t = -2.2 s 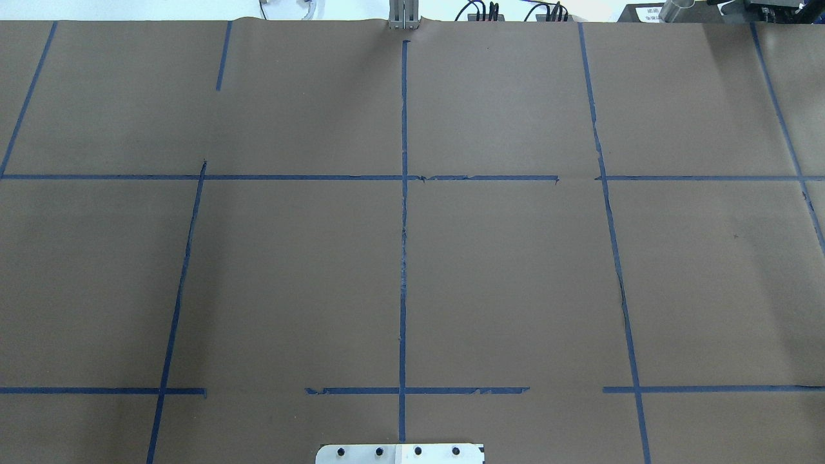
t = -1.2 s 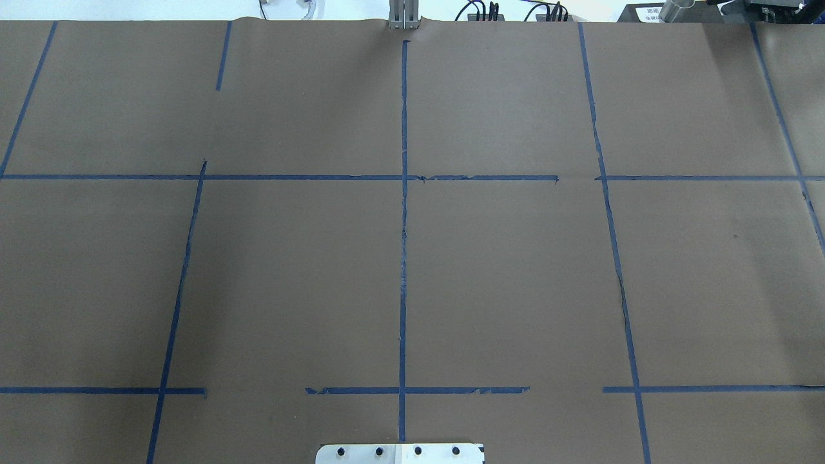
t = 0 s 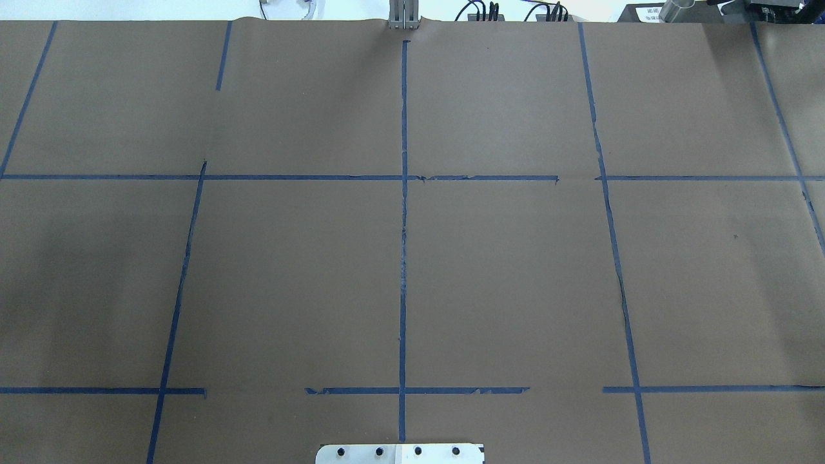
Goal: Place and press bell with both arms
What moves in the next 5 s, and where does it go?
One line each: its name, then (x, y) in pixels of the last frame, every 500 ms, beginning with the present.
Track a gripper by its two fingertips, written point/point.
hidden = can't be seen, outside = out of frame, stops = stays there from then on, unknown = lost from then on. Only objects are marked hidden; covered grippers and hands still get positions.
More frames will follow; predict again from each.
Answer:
robot's left gripper: outside outside outside outside outside outside outside outside outside outside (92, 186)/(125, 188)

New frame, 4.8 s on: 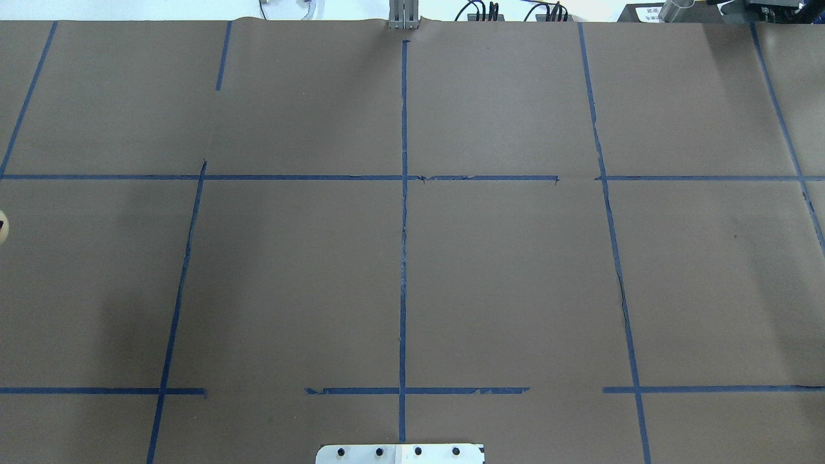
blue bell with cream button: (0, 227) (227, 198) (360, 195) (399, 198) (406, 200) stops
robot's left gripper: (35, 196)/(67, 200) (212, 193)/(247, 192) (346, 195)/(379, 190) (393, 197)/(424, 192) (390, 197)/(431, 191) (360, 177)/(409, 172) (247, 173)/(298, 177) (102, 151)/(151, 164) outside/(3, 160) outside outside
robot's right gripper: outside outside outside outside outside outside outside (661, 155)/(712, 161) (475, 180)/(529, 189) (389, 182)/(436, 191) (388, 178)/(407, 182)

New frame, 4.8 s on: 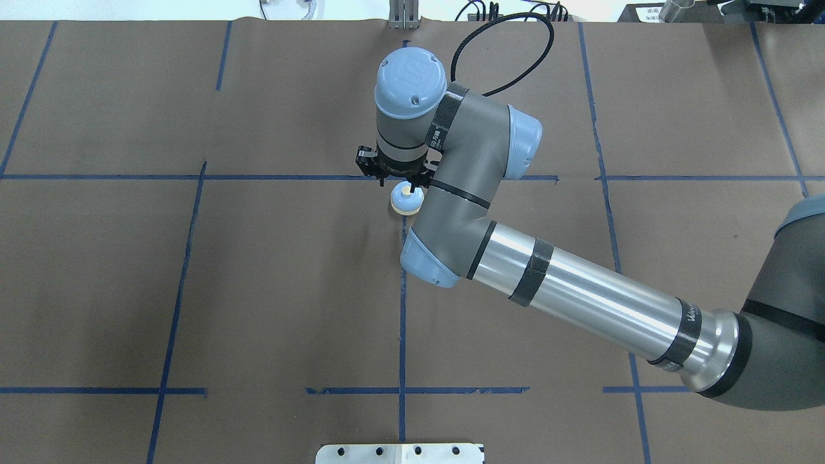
robot's right gripper: (382, 179)/(415, 186) (399, 178)/(399, 178) (406, 184)/(406, 184) (407, 186)/(407, 186) (413, 152)/(413, 152) (516, 111)/(516, 111) (675, 122)/(675, 122) (820, 166)/(820, 166) outside outside outside

